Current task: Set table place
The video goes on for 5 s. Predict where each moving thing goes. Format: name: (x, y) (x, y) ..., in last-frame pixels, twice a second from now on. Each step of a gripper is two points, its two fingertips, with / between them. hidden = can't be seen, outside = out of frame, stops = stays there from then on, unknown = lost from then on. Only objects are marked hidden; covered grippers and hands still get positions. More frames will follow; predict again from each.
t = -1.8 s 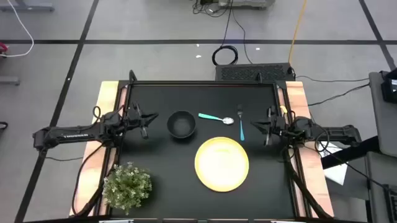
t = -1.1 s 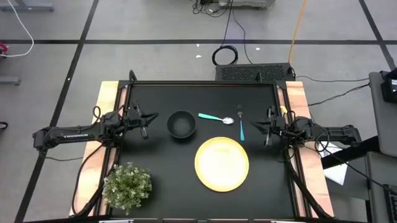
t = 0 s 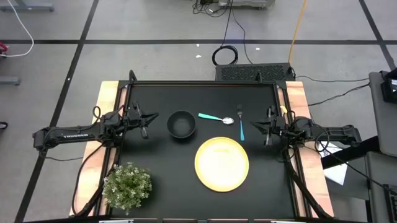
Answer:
left gripper: (158, 115)/(158, 113) (158, 115)/(158, 113) (158, 115)/(158, 113) (158, 115)/(158, 113) (158, 115)/(158, 113) (158, 115)/(158, 113) (158, 114)/(158, 113) (156, 111)/(156, 110) (153, 106)/(153, 105) (154, 103)/(154, 102) (161, 103)/(161, 101)

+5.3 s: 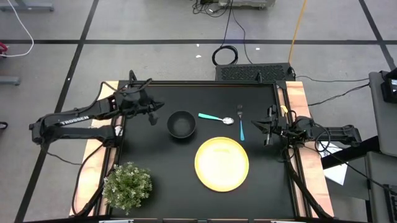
left gripper: (165, 104)/(164, 103) (168, 105)/(168, 104) (169, 106)/(169, 105) (171, 108)/(170, 106) (173, 110)/(172, 107) (175, 112)/(174, 108) (177, 114)/(176, 108) (179, 116)/(177, 109) (180, 118)/(178, 110) (181, 120)/(179, 112) (181, 119)/(180, 114)

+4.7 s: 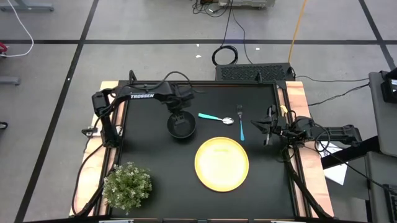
black bowl: (181, 125) (181, 125) (182, 125) (182, 122) (183, 120) (182, 122) (178, 119) (175, 118) (172, 120) (170, 122) (171, 124)
left gripper: (181, 121)/(179, 112) (181, 118)/(180, 115) (181, 118)/(181, 115) (182, 115)/(181, 112) (183, 112)/(182, 110) (181, 114)/(181, 111) (177, 110)/(177, 108) (174, 108)/(174, 106) (172, 109)/(171, 107) stops

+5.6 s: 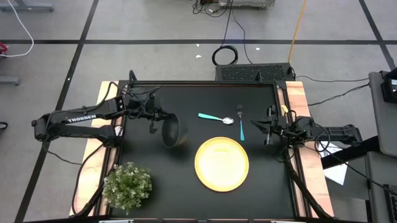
black bowl: (175, 131) (178, 137) (186, 143) (189, 144) (198, 148) (207, 152) (209, 154) (211, 164) (211, 162) stops
left gripper: (176, 117)/(175, 115) (178, 124)/(178, 121) (186, 129)/(187, 126) (190, 130)/(191, 127) (200, 134)/(201, 131) (210, 139)/(211, 136) (211, 142)/(212, 139) (213, 153)/(213, 151) (212, 151)/(213, 149) stops

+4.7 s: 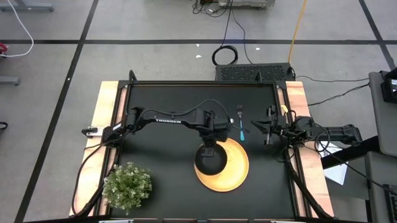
black bowl: (211, 159) (211, 159) (212, 160) (213, 160) (215, 160) (217, 160) (220, 160) (221, 160) (221, 161) (219, 159) (218, 158)
left gripper: (212, 149)/(212, 147) (212, 150)/(213, 147) (212, 150)/(213, 148) (213, 150)/(214, 148) (215, 150)/(216, 148) (218, 151)/(218, 148) stops

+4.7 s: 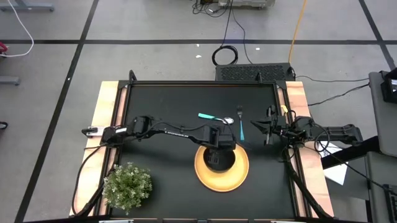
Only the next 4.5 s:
left gripper: (220, 149)/(221, 147) (219, 150)/(220, 147) (218, 150)/(219, 147) (218, 152)/(219, 147) (217, 153)/(220, 146) (217, 154)/(220, 145) (215, 151)/(218, 140) (212, 145)/(214, 134) (206, 135)/(207, 123) (200, 124)/(200, 112)

